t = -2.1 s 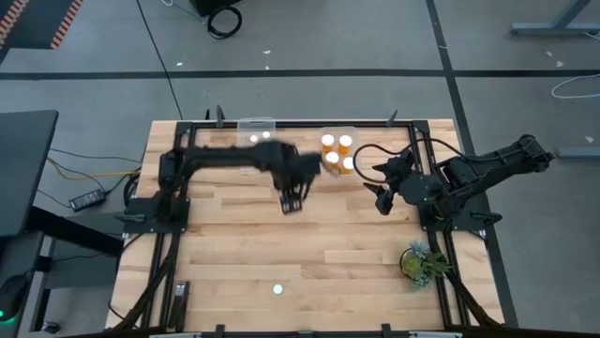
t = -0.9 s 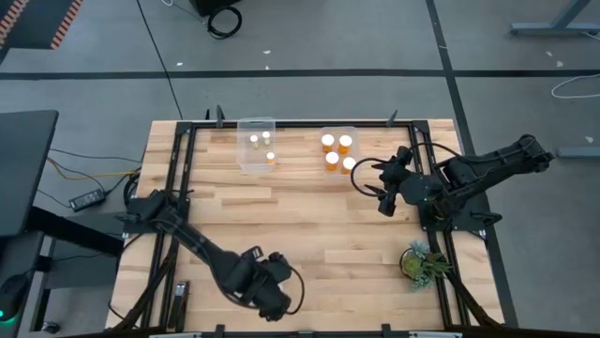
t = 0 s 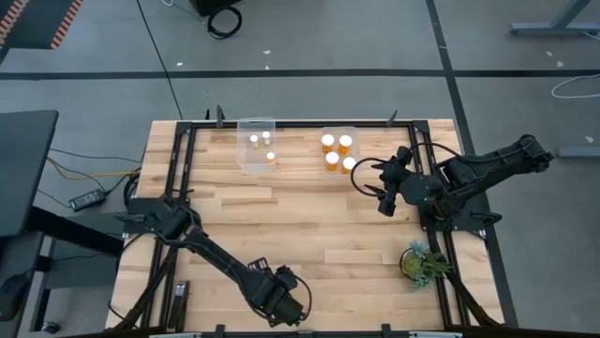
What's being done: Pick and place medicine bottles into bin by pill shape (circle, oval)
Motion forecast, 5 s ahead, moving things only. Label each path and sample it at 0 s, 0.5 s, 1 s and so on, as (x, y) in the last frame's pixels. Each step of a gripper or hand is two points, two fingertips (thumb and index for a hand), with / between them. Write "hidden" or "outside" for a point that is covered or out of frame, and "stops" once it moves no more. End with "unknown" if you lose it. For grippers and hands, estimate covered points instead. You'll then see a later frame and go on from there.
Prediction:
robot's left gripper: (267, 283)/(273, 299) (275, 282)/(279, 294) (278, 281)/(281, 289) (284, 258)/(286, 266) (285, 210)/(285, 219) (273, 161)/(275, 168) (257, 136)/(261, 142) (249, 148)/(253, 155) (252, 152)/(256, 158) (251, 153)/(256, 161) (252, 143)/(259, 154)

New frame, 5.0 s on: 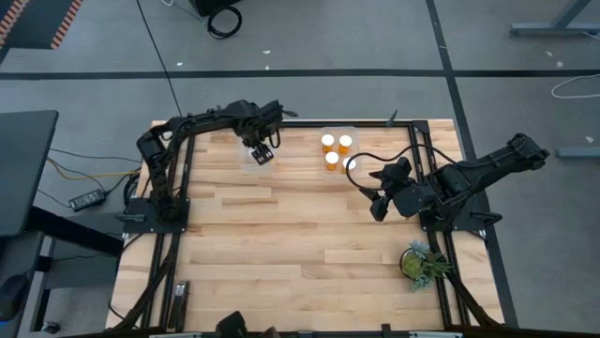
robot's left gripper: (252, 143)/(259, 154) (273, 145)/(277, 157) (300, 192)/(298, 202) (293, 209)/(292, 212) (273, 204)/(273, 204) (256, 202)/(256, 202) (244, 202)/(244, 202) (238, 204)/(238, 204) stops
robot's right gripper: (360, 190)/(369, 175) (375, 186)/(380, 172) (384, 194)/(385, 186) (384, 207)/(383, 206) (372, 193)/(372, 193) (369, 187)/(369, 187) (368, 189)/(368, 189) (368, 191)/(368, 191) (368, 185)/(368, 185) stops

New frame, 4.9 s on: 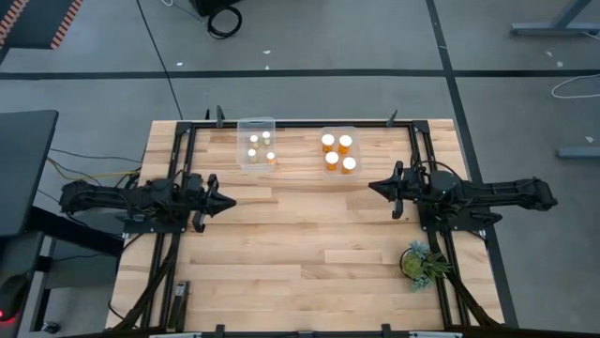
human hand: outside outside outside (2, 292)/(17, 294) (3, 289)/(19, 289) (4, 285)/(21, 284) stops

